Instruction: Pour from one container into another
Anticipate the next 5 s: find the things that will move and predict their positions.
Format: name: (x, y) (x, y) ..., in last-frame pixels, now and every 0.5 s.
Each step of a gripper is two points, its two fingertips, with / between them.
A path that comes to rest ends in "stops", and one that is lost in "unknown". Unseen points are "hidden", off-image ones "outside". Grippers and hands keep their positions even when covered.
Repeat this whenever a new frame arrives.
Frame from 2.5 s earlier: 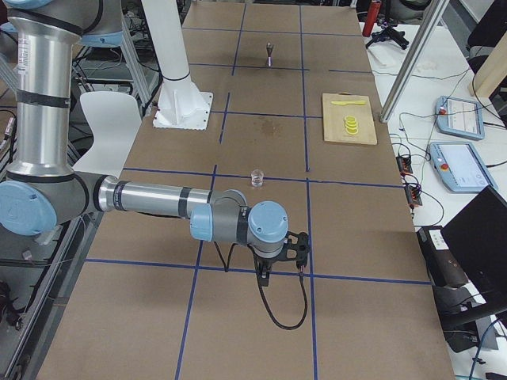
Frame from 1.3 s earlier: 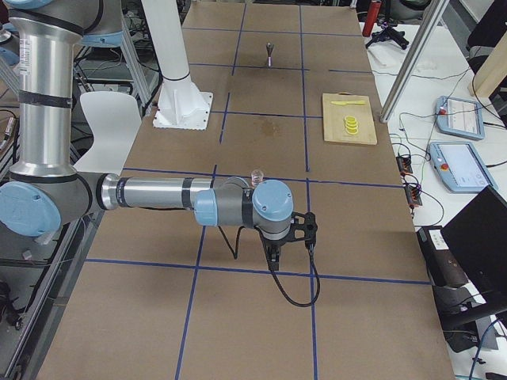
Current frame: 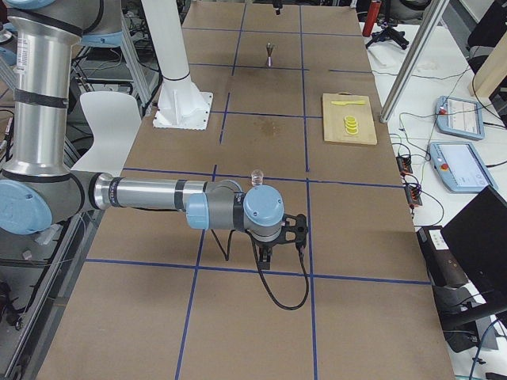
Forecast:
robot's left gripper: (281, 11)/(279, 17) (267, 22)/(266, 26) (257, 37)/(258, 42) (255, 41)/(258, 47) (258, 44)/(262, 51) (263, 47)/(266, 56) (265, 53)/(267, 62) (267, 53)/(269, 62) (269, 52)/(271, 60) stops
robot's right gripper: (267, 231)/(265, 260) (256, 201)/(253, 227) (252, 181)/(247, 203) (245, 167)/(238, 187) (243, 163)/(236, 182) stops

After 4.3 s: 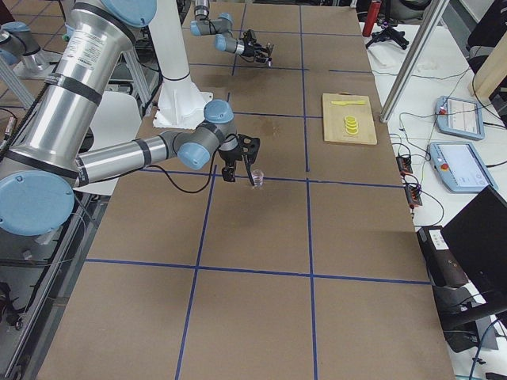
steel jigger: (269, 55) (269, 55) (269, 55) (269, 55) (270, 54) (273, 50) (277, 45) (277, 48) (276, 52) (275, 56) (275, 58)
robot's left gripper: (270, 52)/(273, 60) (271, 54)/(273, 61) (272, 54)/(274, 60) (273, 54)/(275, 59) (274, 55)/(275, 58) (279, 51)/(280, 53) (283, 47)/(284, 49) (283, 47)/(284, 49) (282, 55)/(282, 57) (282, 58)/(281, 60) (280, 64)/(279, 65)
robot's right gripper: (240, 161)/(233, 181) (240, 161)/(233, 181) (239, 162)/(233, 181) (239, 161)/(233, 181) (238, 161)/(232, 180) (239, 159)/(233, 178) (241, 158)/(237, 177) (245, 153)/(242, 170) (248, 148)/(246, 166) (250, 149)/(246, 167) (251, 155)/(248, 173)

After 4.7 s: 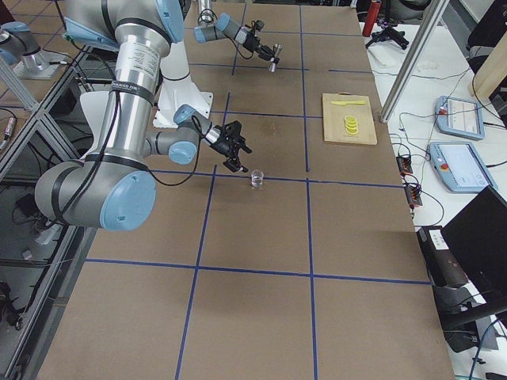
robot's right gripper: (251, 153)/(247, 171) (252, 157)/(249, 174) (251, 164)/(249, 180) (252, 167)/(250, 182) (253, 169)/(251, 184) (255, 171)/(254, 186) (259, 171)/(257, 186) (260, 171)/(257, 186) (261, 171)/(259, 186) (263, 173)/(261, 187) (265, 176)/(263, 186)

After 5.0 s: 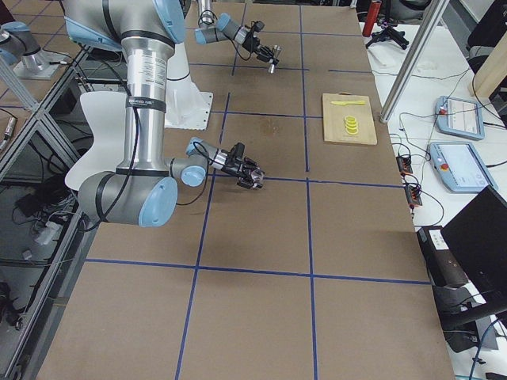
small clear glass cup: (257, 178) (261, 161) (265, 145) (269, 128) (273, 114) (275, 103) (278, 92) (281, 85) stops
steel jigger: (274, 59) (272, 62) (269, 64) (266, 66) (260, 74) (260, 82) (260, 90) (261, 97) (263, 99) (266, 101) (268, 103)
robot's left gripper: (280, 64)/(279, 65) (280, 63)/(279, 64) (279, 63)/(278, 64) (273, 69)/(272, 71) (264, 82)/(262, 83) (262, 94)/(260, 95) (264, 98)/(261, 100) (266, 103)/(264, 105) (268, 105)/(265, 107) (273, 107)/(270, 108) (274, 109)/(271, 111)
robot's right gripper: (265, 177)/(263, 186) (267, 169)/(266, 178) (271, 149)/(271, 157) (274, 129)/(277, 135) (277, 111)/(282, 115) (280, 100)/(285, 102) (282, 89)/(287, 89) (285, 87)/(290, 85) stops

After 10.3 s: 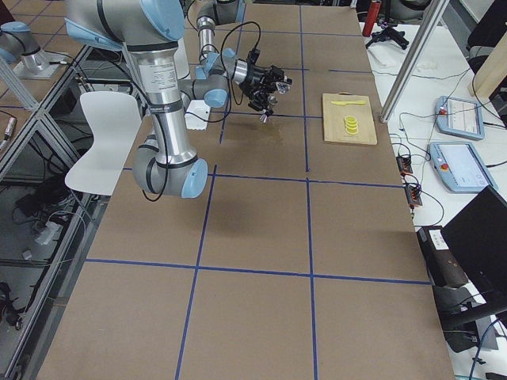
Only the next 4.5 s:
small clear glass cup: (283, 85) (283, 85) (283, 84) (283, 83) (285, 80) (285, 80) (286, 79) (289, 76) (290, 86) (292, 96)
steel jigger: (268, 109) (268, 109) (268, 109) (268, 109) (268, 109) (268, 109) (268, 109) (269, 107) (273, 96) (278, 84)
robot's left gripper: (273, 115)/(271, 117) (273, 115)/(271, 117) (273, 115)/(270, 117) (273, 115)/(271, 117) (273, 115)/(271, 117) (273, 115)/(271, 117) (273, 114)/(271, 116) (274, 113)/(271, 115) (274, 106)/(271, 108) (282, 91)/(281, 93)
robot's right gripper: (287, 89)/(292, 83) (288, 88)/(292, 81) (289, 88)/(293, 80) (289, 88)/(293, 80) (290, 85)/(294, 76) (290, 83)/(294, 76) (291, 80)/(295, 75) (297, 77)/(300, 73) (300, 78)/(302, 78) (298, 87)/(300, 93)

